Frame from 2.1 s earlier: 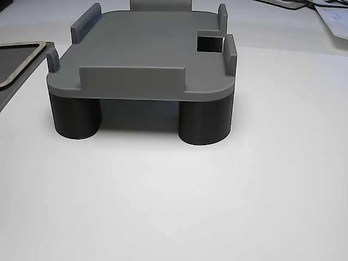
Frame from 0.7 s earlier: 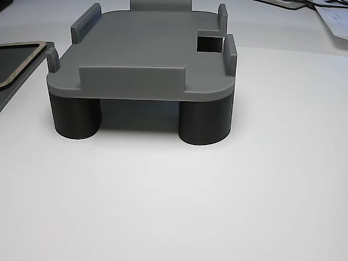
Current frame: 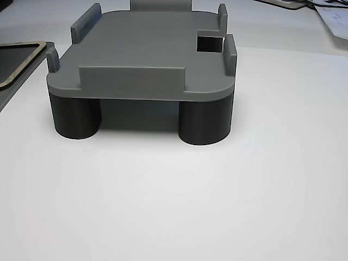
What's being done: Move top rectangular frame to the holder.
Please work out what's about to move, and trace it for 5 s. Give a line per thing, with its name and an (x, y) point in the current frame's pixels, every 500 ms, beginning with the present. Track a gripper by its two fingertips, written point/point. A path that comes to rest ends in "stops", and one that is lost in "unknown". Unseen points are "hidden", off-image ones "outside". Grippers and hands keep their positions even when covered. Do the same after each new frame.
rectangular frame with beige tape: (12, 62) (12, 62) (12, 62) (12, 62) hidden hidden hidden (125, 3) (132, 6) (143, 12) (154, 17)

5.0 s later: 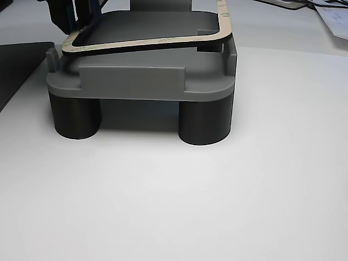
rectangular frame with beige tape: (154, 17) (153, 23) (152, 27) (150, 25) (149, 26) (148, 28) (147, 32) (148, 41) stops
black robot gripper: (70, 34)/(82, 32) (69, 41)/(82, 39) (69, 46)/(83, 44) (68, 45)/(82, 43) (66, 46)/(80, 44) (64, 48)/(78, 45) (63, 48)/(77, 46) outside outside outside outside

